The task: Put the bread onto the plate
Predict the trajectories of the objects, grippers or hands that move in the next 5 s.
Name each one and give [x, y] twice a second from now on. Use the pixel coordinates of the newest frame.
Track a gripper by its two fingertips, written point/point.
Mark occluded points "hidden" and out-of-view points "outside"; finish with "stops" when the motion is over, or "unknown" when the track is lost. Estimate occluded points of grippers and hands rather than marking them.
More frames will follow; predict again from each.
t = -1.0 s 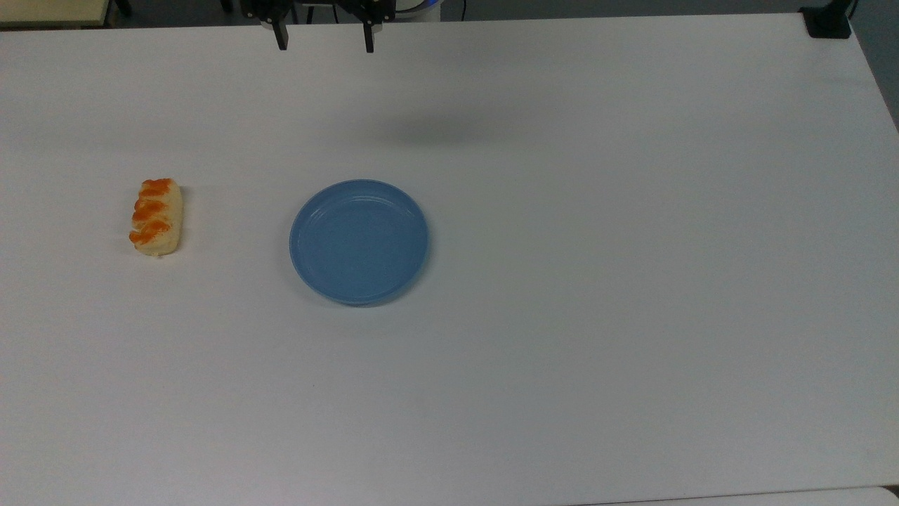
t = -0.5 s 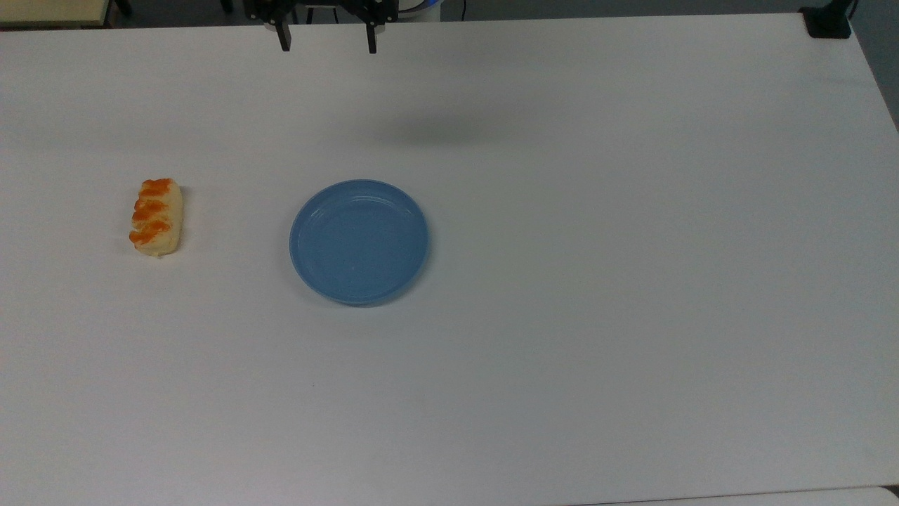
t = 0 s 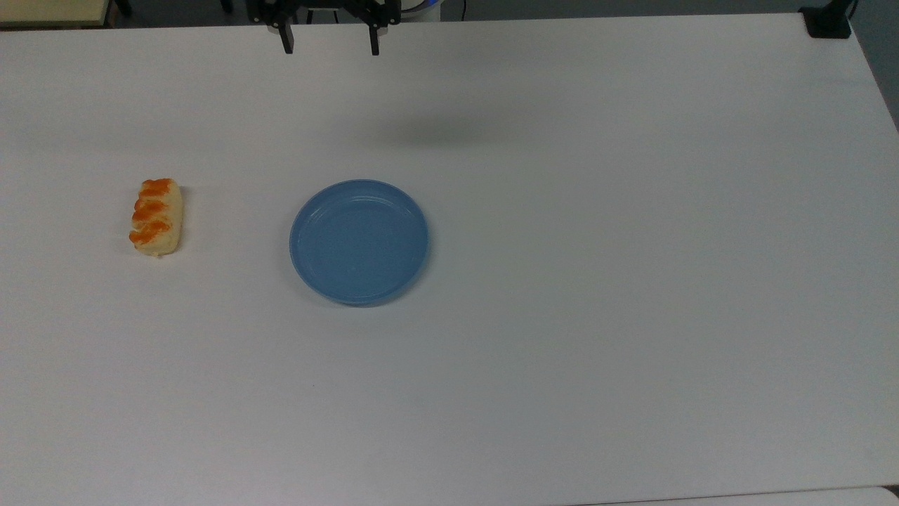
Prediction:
toasted bread loaf: [156, 218] [156, 218] [156, 218] [156, 218] [156, 218] [159, 219] [201, 204] [308, 211] [362, 235] [365, 247] [365, 246]
gripper: [291, 39]/[367, 35] [242, 36]/[320, 36] [131, 53]/[209, 48] [98, 154]/[167, 153] [125, 207]/[186, 210] [134, 210]/[189, 210] [170, 205]/[196, 204] [303, 181]/[329, 179] [362, 210]/[385, 208] [347, 223]/[389, 220] [326, 177]/[388, 184]

